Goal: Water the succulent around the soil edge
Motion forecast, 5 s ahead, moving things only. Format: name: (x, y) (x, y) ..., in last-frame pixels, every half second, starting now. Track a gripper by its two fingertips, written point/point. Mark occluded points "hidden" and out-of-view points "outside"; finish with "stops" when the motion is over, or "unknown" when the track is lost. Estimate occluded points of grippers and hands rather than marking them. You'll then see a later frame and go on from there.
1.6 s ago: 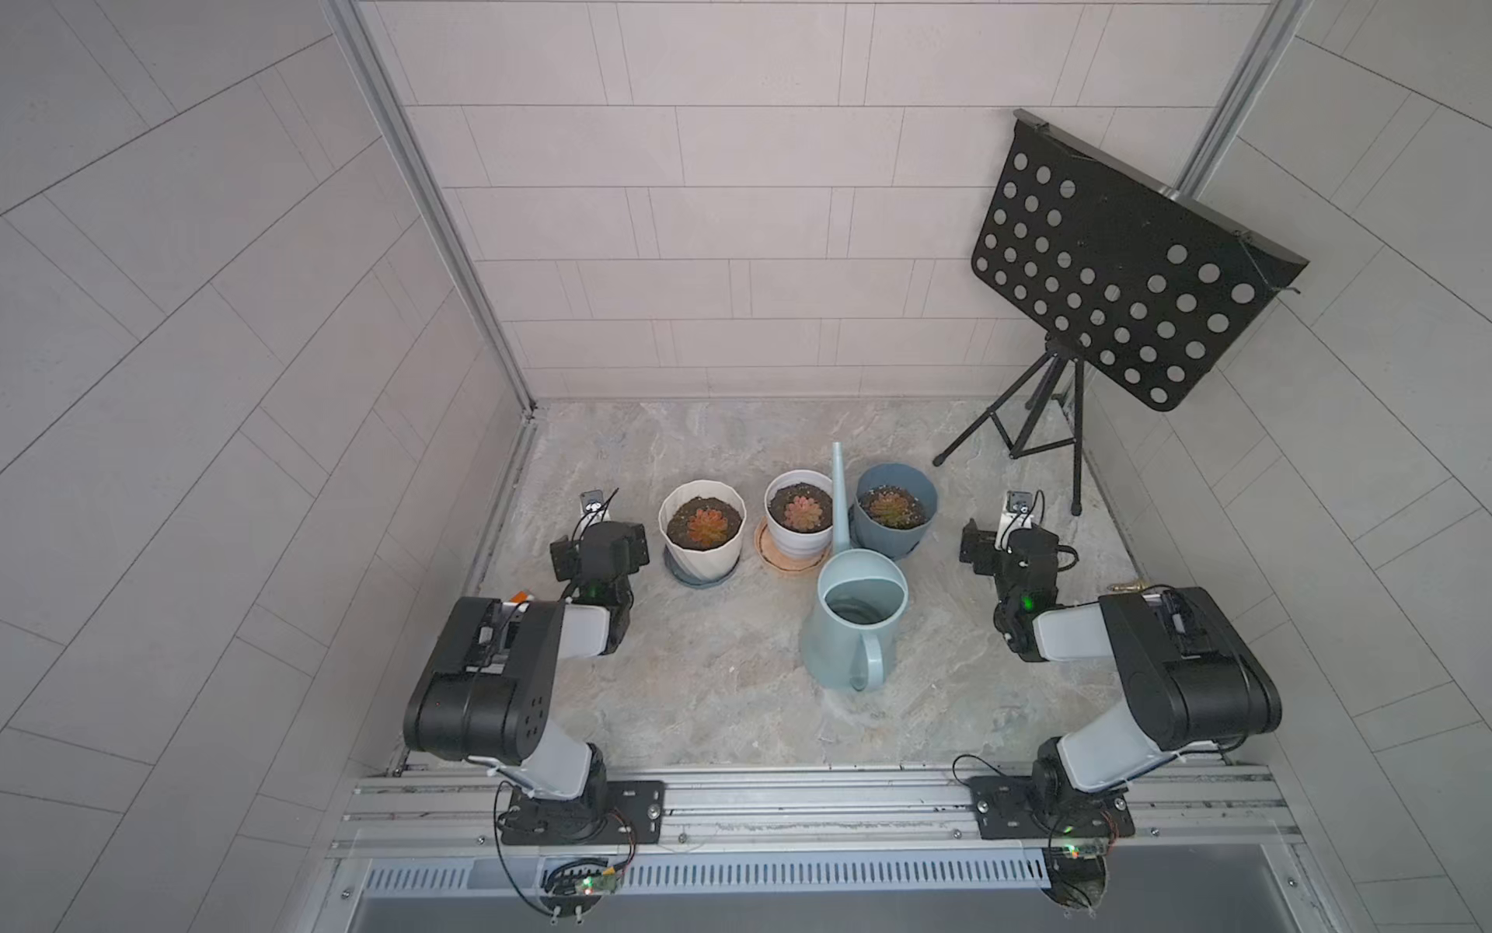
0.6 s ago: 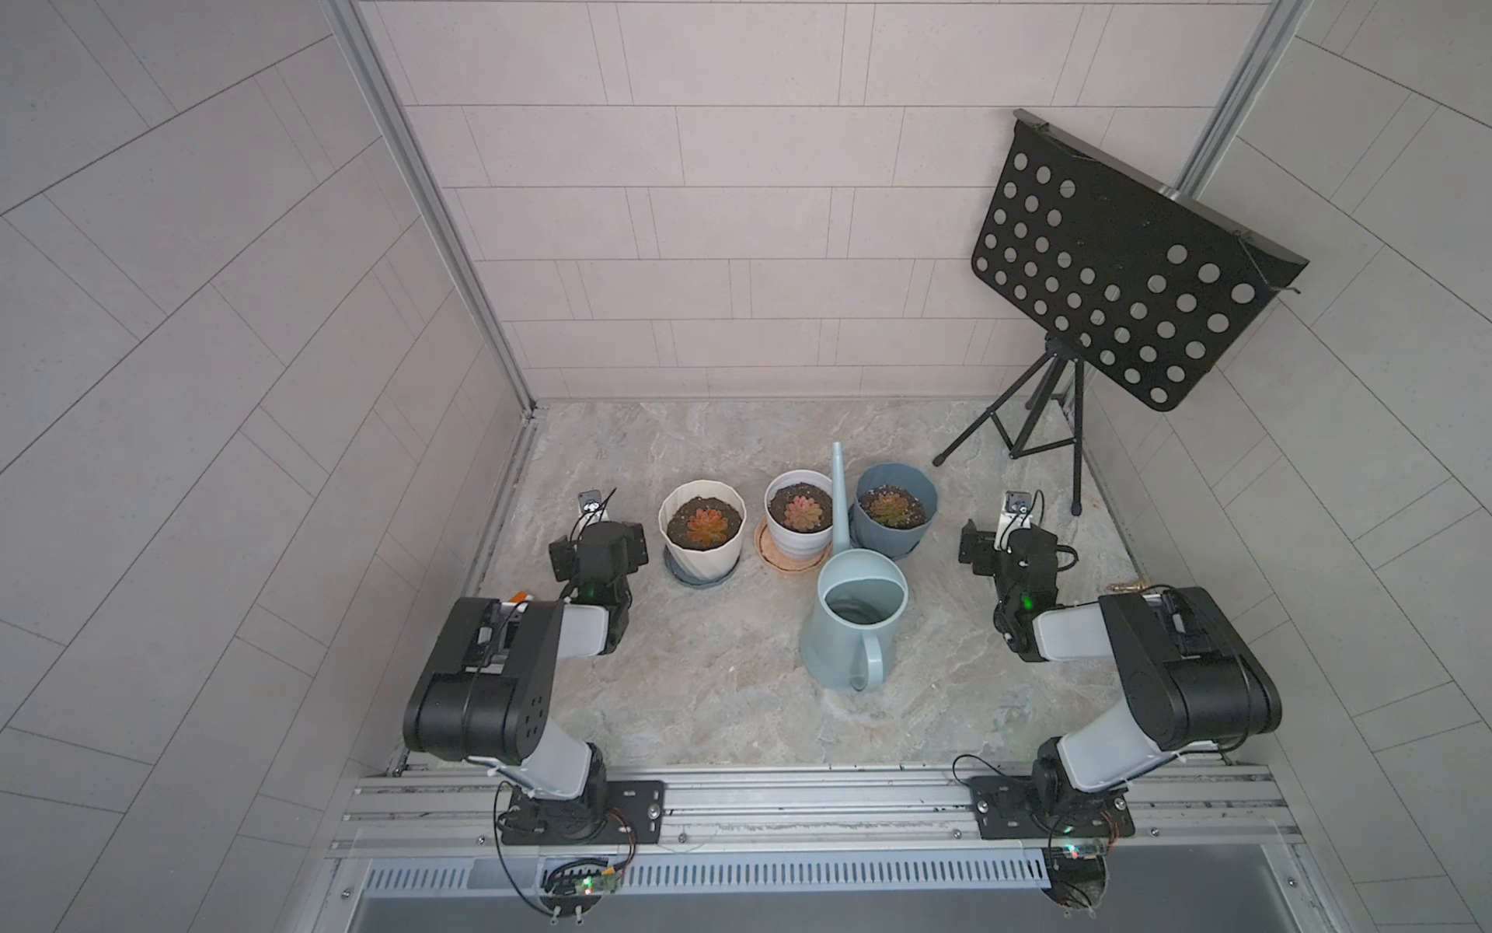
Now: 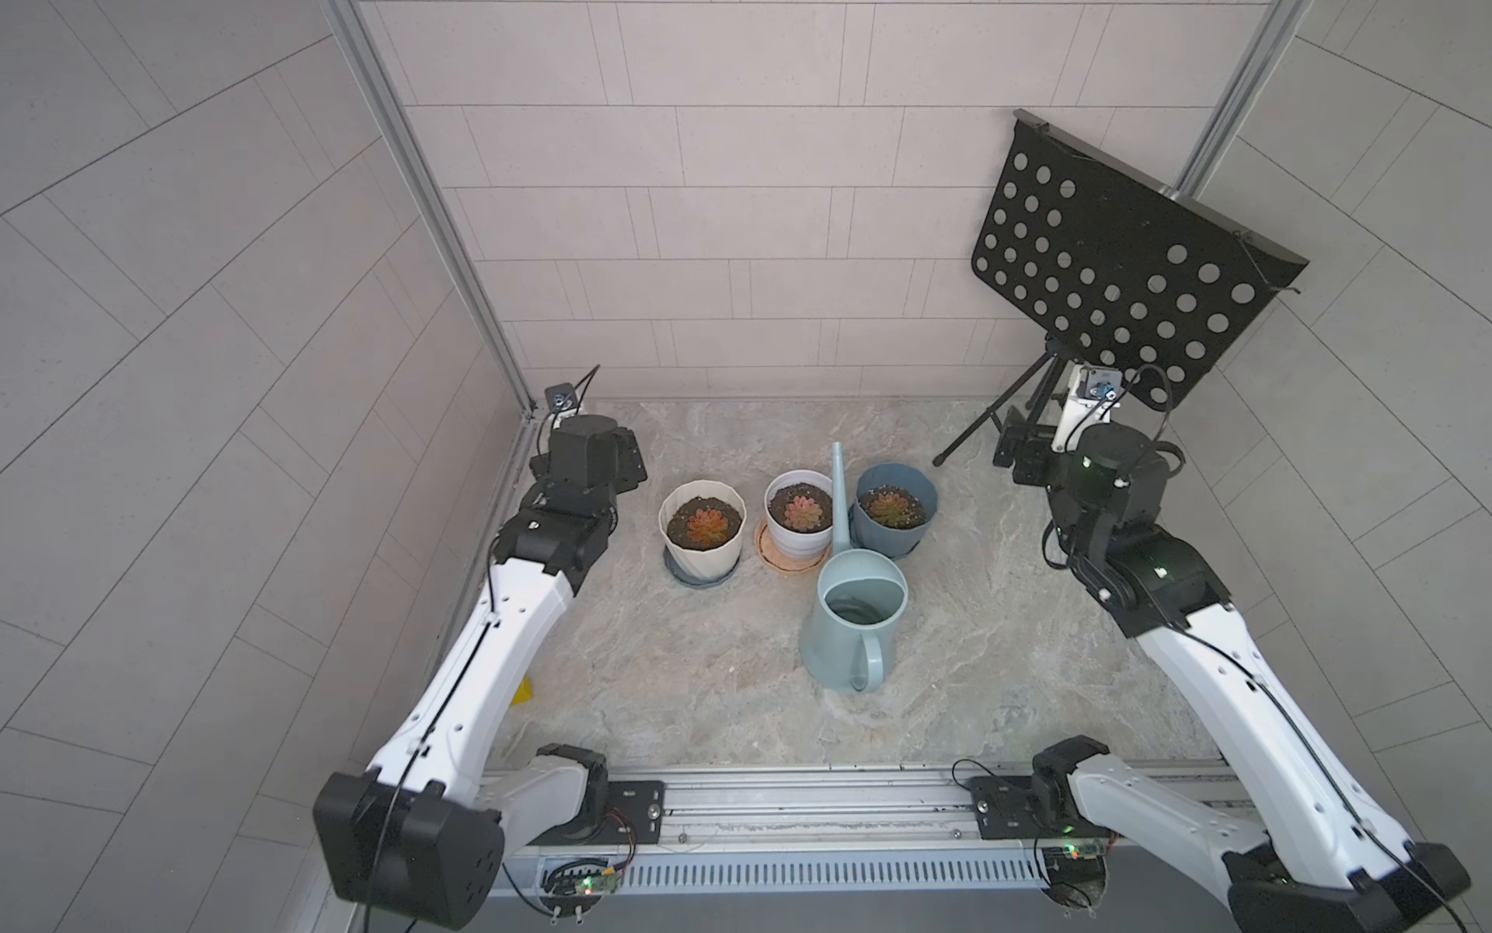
light blue watering can: (853, 611) (853, 611) (853, 611) (853, 611) (855, 610) (863, 606) (890, 558) (948, 444) (1004, 431) (1079, 504) (1076, 547)
left gripper: (559, 446)/(636, 439) (547, 507)/(619, 500) (534, 569)/(601, 562) (536, 568)/(606, 561) (538, 567)/(608, 560) (538, 565)/(608, 558) (541, 561)/(611, 554) (546, 551)/(616, 544) (553, 542)/(622, 535) (560, 536)/(630, 529) (565, 533)/(635, 526)
right gripper: (1005, 413)/(1084, 422) (936, 540)/(1025, 524) (867, 667)/(965, 625) (857, 667)/(923, 649) (870, 654)/(888, 652) (884, 648)/(900, 644) (917, 599)/(931, 593) (977, 486)/(992, 479) (1042, 480)/(1055, 471) (1125, 556)/(1136, 546) (1118, 590)/(1127, 580)

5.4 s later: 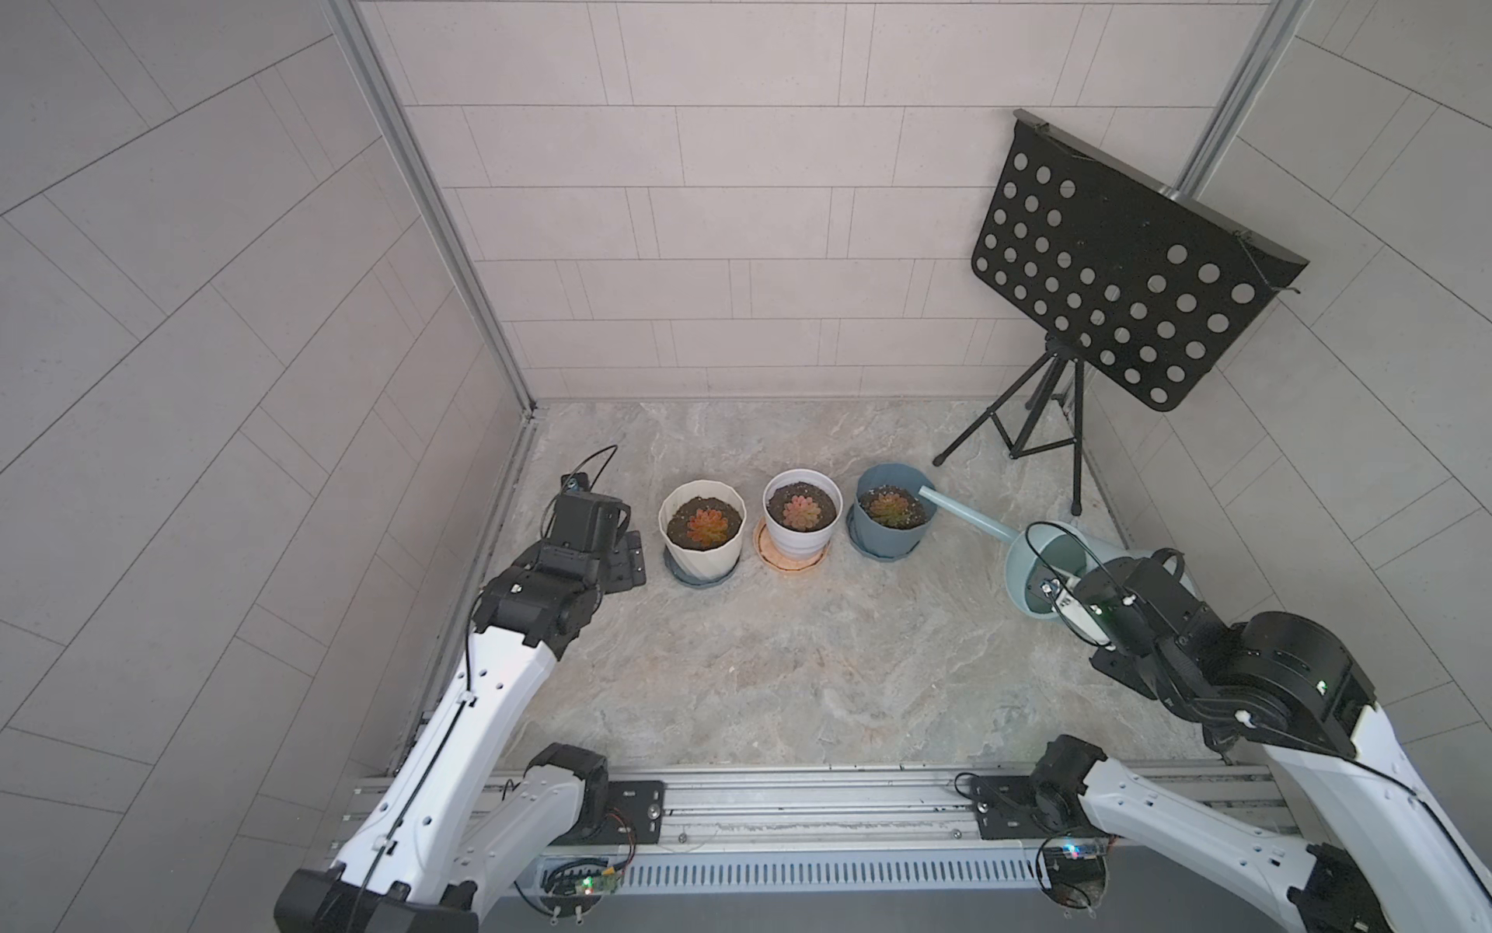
light blue watering can: (1072, 571) (1084, 570) (1091, 566) (1091, 563) (1086, 555) (1075, 543) (1058, 530) (1043, 517) (1033, 515) (1025, 516) (1022, 520)
right gripper: (1105, 606)/(1112, 597) (1099, 596)/(1106, 587) (1094, 587)/(1101, 578) (1088, 580)/(1095, 571) (1079, 571)/(1086, 562) (1064, 554)/(1071, 545) (1048, 537)/(1055, 528) (1033, 525)/(1040, 515) (1024, 525)/(1031, 516) (1015, 528)/(1022, 519) (1008, 533)/(1015, 524)

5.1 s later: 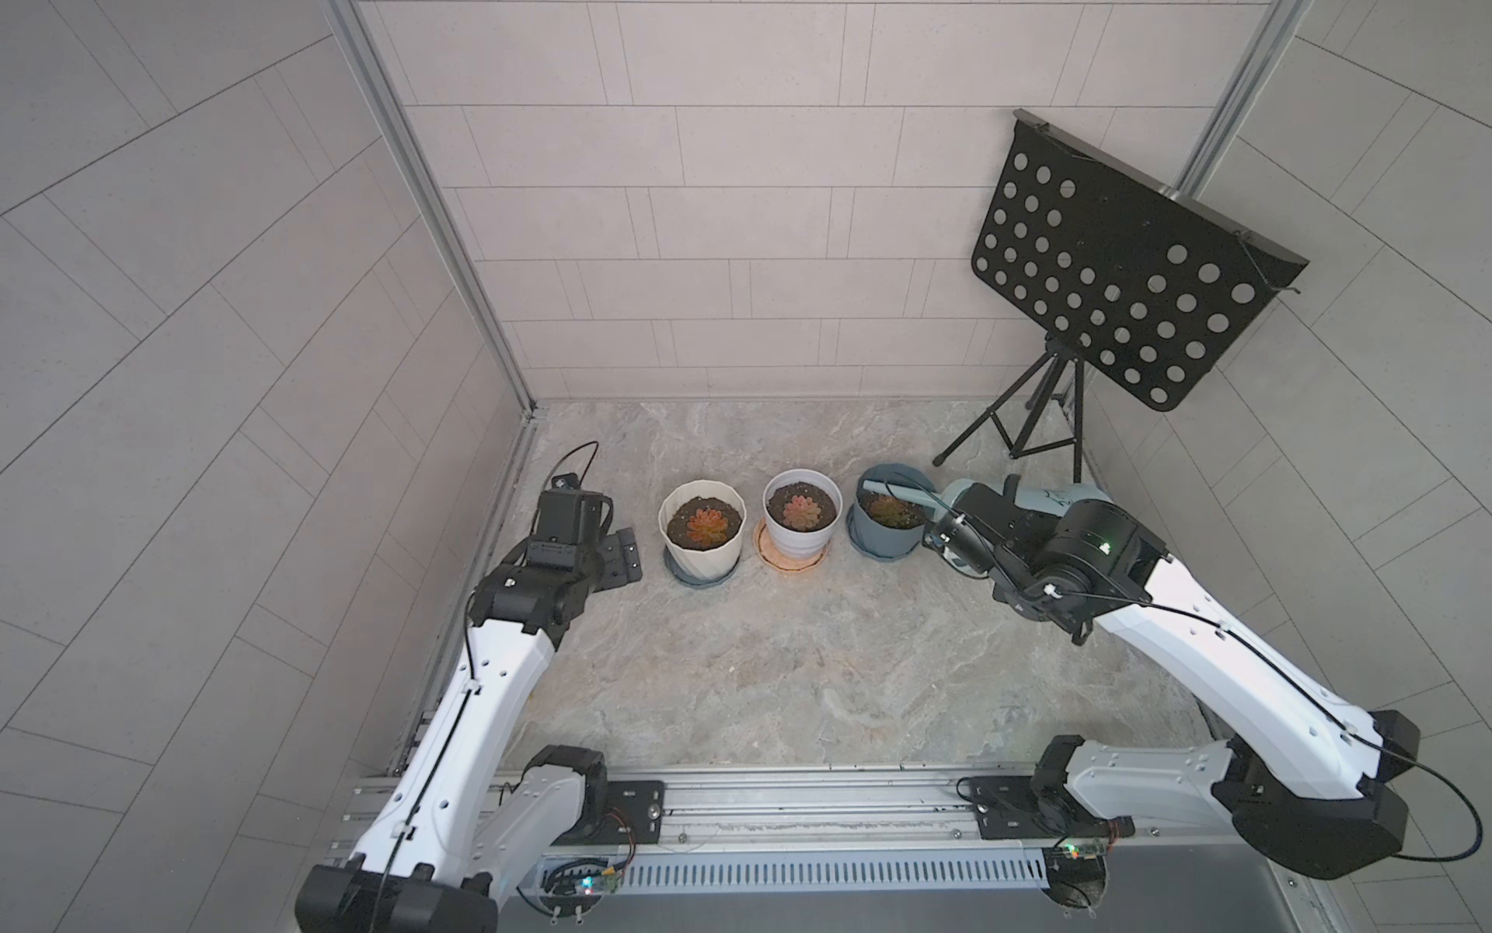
light blue watering can: (1021, 520) (1025, 529) (1028, 534) (1031, 537) (1037, 541) (1045, 544) (1060, 551) (1080, 560) (1096, 569) (1102, 563) (1096, 550)
right gripper: (1007, 534)/(1014, 525) (1011, 545)/(1018, 536) (1015, 553)/(1022, 543) (1019, 559)/(1026, 550) (1026, 565)/(1033, 556) (1035, 571)/(1042, 562) (1052, 580)/(1059, 570) (1076, 591)/(1083, 581) (1099, 599)/(1106, 590) (1108, 592)/(1115, 583) (1103, 579)/(1110, 569)

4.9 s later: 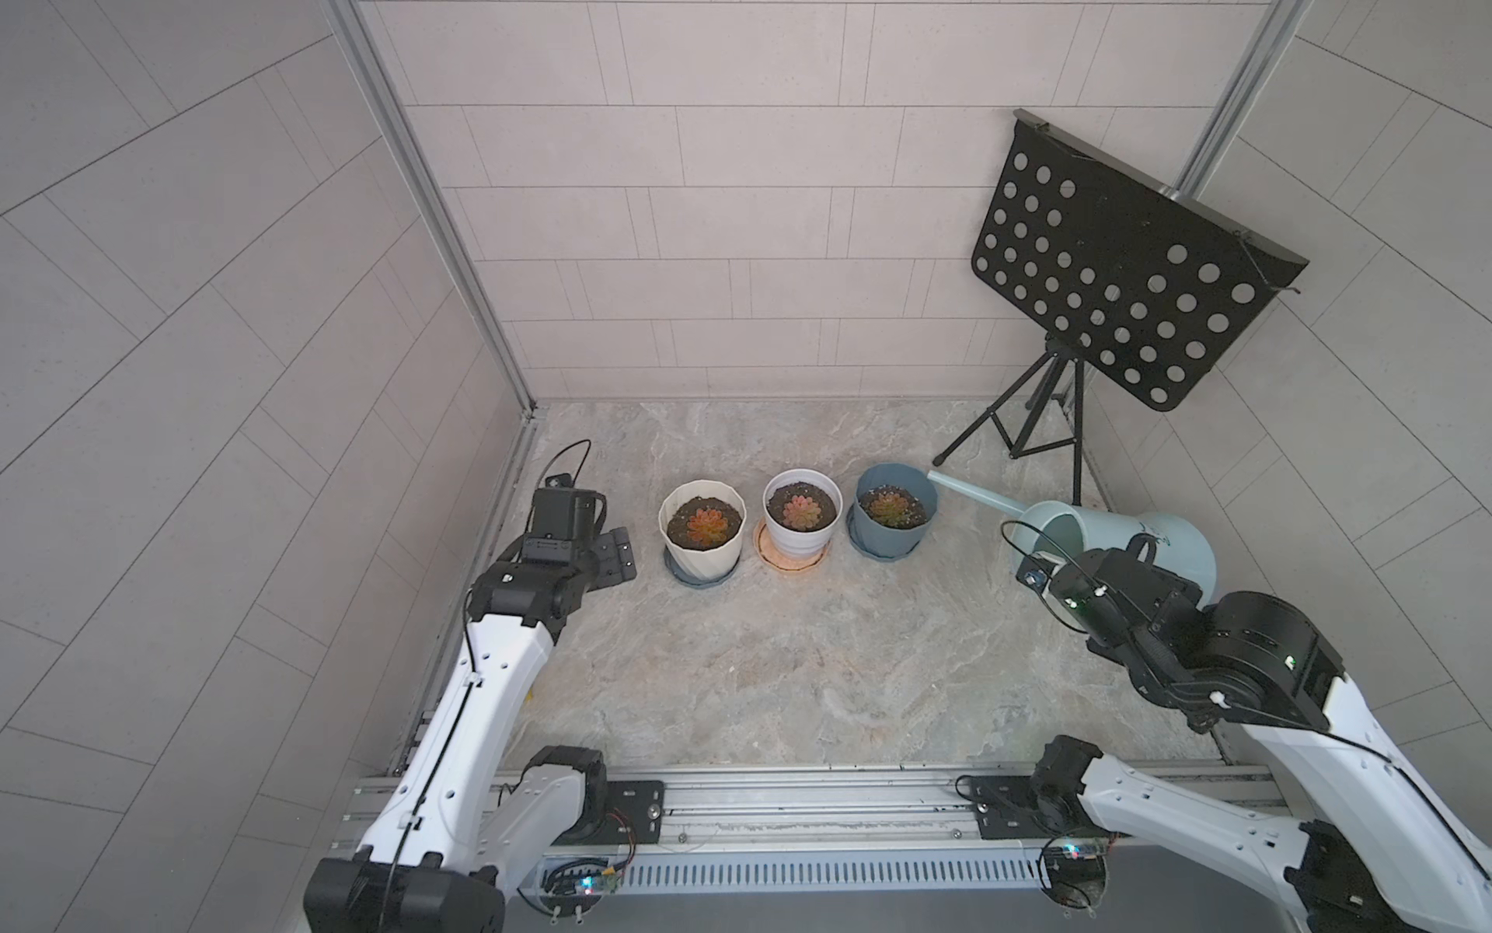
light blue watering can: (1105, 553) (1035, 534) (995, 506) (989, 513) (988, 515) (985, 512) (979, 509) (975, 502) (964, 493) (948, 484) (930, 477)
right gripper: (1112, 581)/(1119, 571) (1044, 564)/(1051, 555) (981, 550)/(984, 539) (967, 557)/(967, 545) (959, 558)/(959, 546) (952, 554)/(952, 542) (942, 546)/(942, 535) (933, 537)/(933, 525) (919, 526)/(919, 514) (906, 516)/(906, 504) (892, 507)/(892, 496)

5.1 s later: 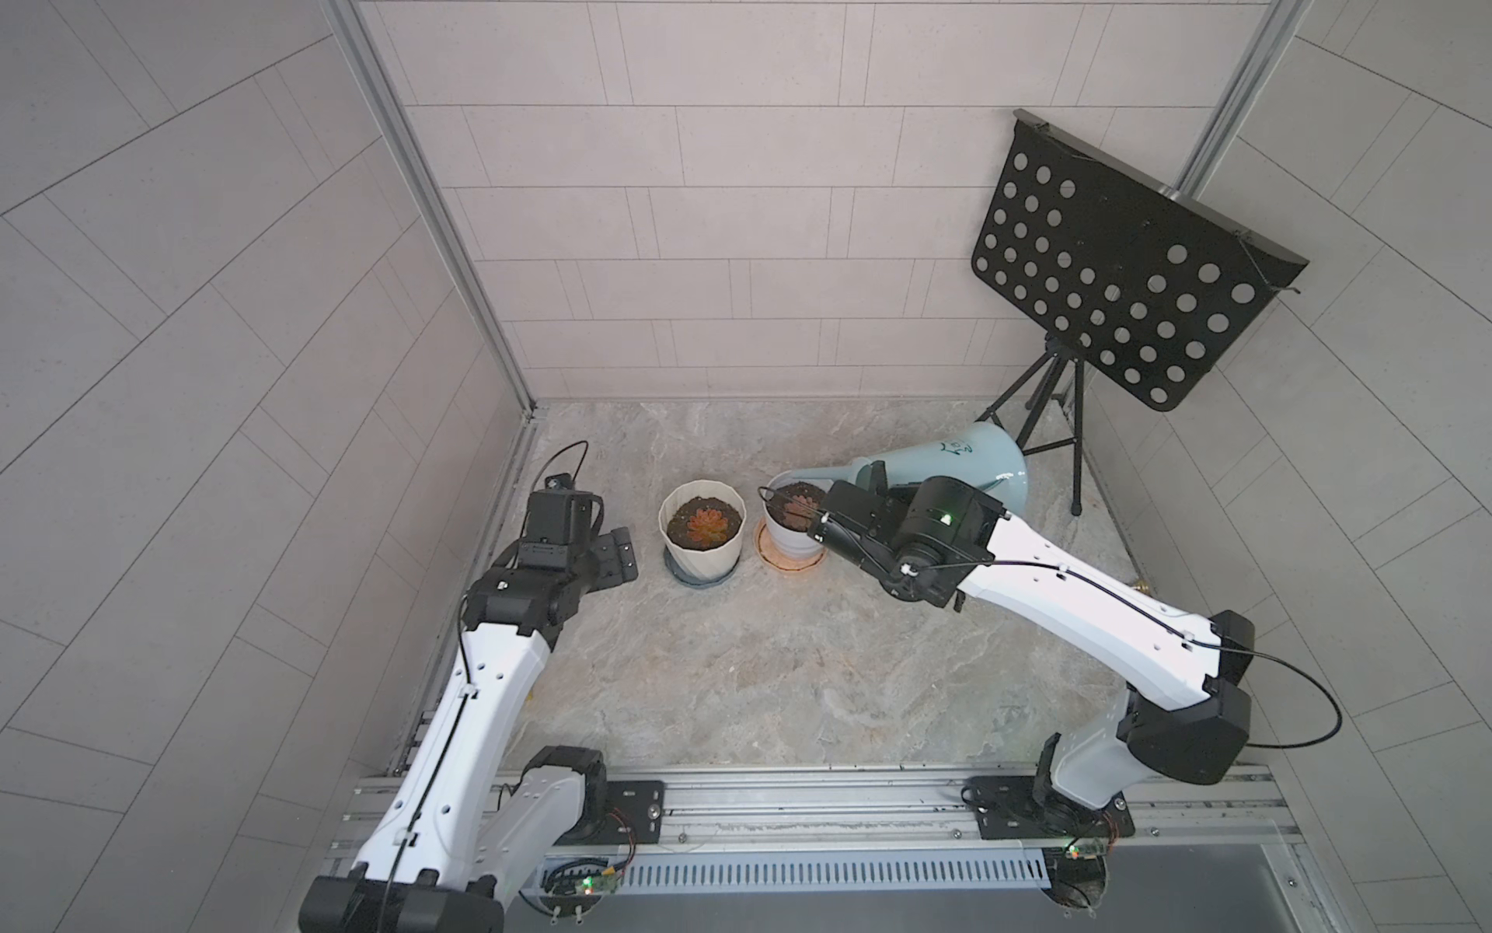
light blue watering can: (928, 476) (916, 478) (911, 485) (918, 499) (924, 505) (930, 511) (944, 517) (957, 523) (967, 530) (982, 531) (991, 528)
right gripper: (891, 506)/(891, 494) (879, 513)/(879, 501) (872, 527)/(872, 515) (884, 543)/(884, 532) (890, 557)/(890, 545) (900, 564)/(900, 553) (914, 572)/(914, 561) (931, 580)/(931, 568) (944, 588)/(944, 576) (961, 586)/(961, 574) (967, 579)/(967, 567)

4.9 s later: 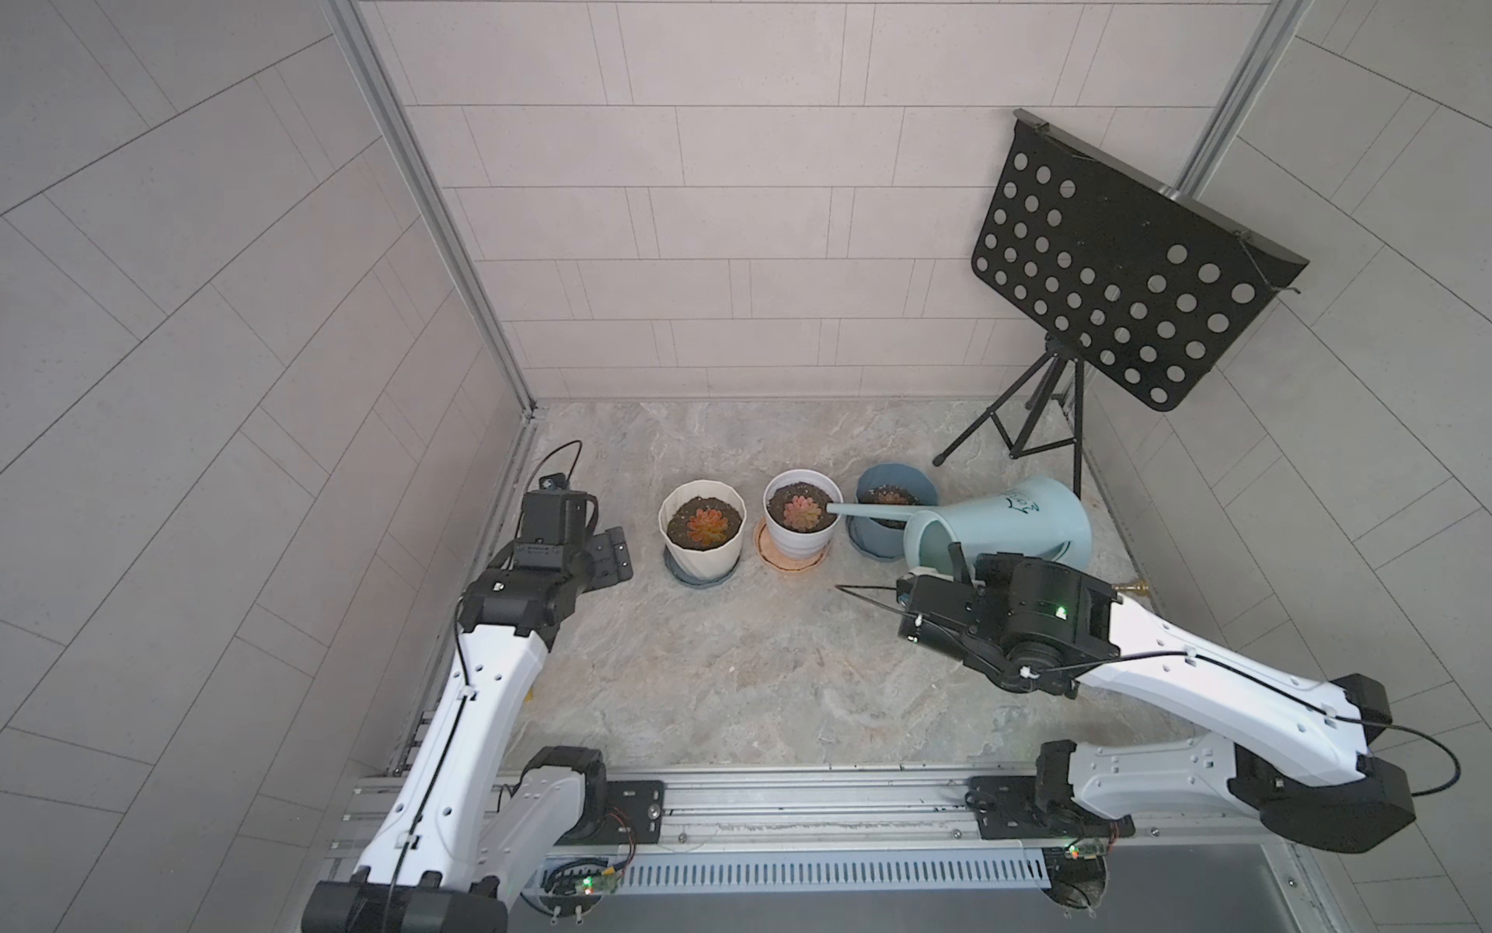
light blue watering can: (991, 529) (993, 520) (977, 499) (1009, 460) (939, 568) (873, 601) (877, 599) (866, 606) (852, 601) stops
right gripper: (967, 581)/(967, 569) (963, 564)/(963, 553) (965, 543)/(967, 532) (1056, 527)/(1068, 518) (980, 616)/(992, 607) (906, 660)/(920, 654) (892, 652)/(906, 650) (875, 657)/(889, 655) (856, 652)/(870, 652) (846, 646)/(861, 646) (892, 612)/(942, 613)

